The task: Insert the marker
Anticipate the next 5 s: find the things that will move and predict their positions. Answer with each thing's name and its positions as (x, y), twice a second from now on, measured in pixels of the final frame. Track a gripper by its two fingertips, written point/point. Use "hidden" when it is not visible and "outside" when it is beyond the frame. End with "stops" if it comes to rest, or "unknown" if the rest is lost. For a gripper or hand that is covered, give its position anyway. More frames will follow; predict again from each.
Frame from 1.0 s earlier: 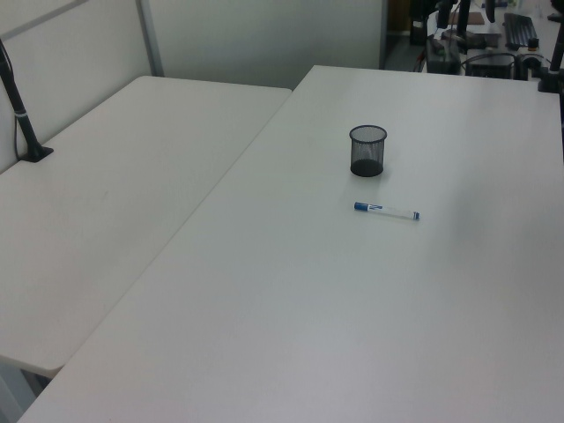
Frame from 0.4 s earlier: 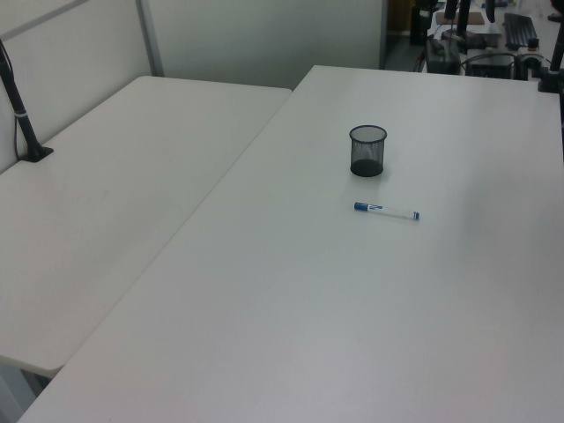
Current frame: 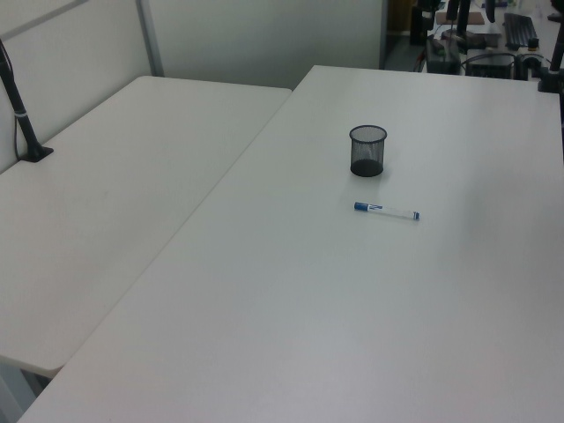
gripper: (450, 20)/(428, 29) (450, 20)/(428, 29) (449, 23)/(427, 33) (454, 27)/(433, 38) (450, 35)/(434, 46) (421, 75)/(408, 88) (393, 117)/(380, 132) (391, 148)/(380, 165) (384, 188)/(376, 204) (376, 200)/(371, 210) (370, 206)/(368, 210)

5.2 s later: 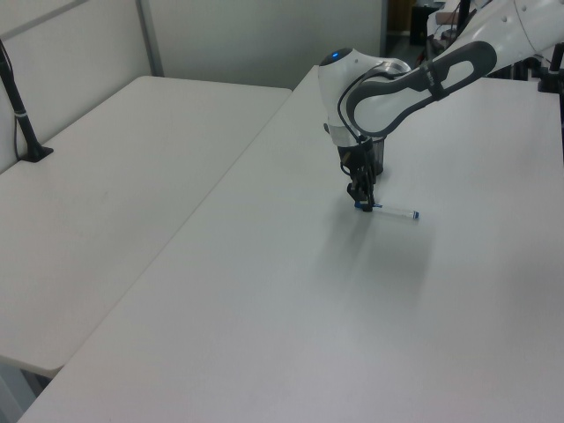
blue and white marker: (387, 210) (387, 169) (389, 123) (387, 105) (376, 94) (363, 102) (356, 111) (359, 125) (364, 140) stops
gripper: (369, 206)/(367, 210) (363, 170)/(360, 174) (373, 116)/(370, 119) (375, 96)/(371, 99) (364, 83)/(361, 86) (353, 90)/(350, 93) (345, 99)/(341, 101) (346, 108)/(342, 111) (354, 115)/(345, 122) (374, 101)/(352, 116) (399, 85)/(378, 98)

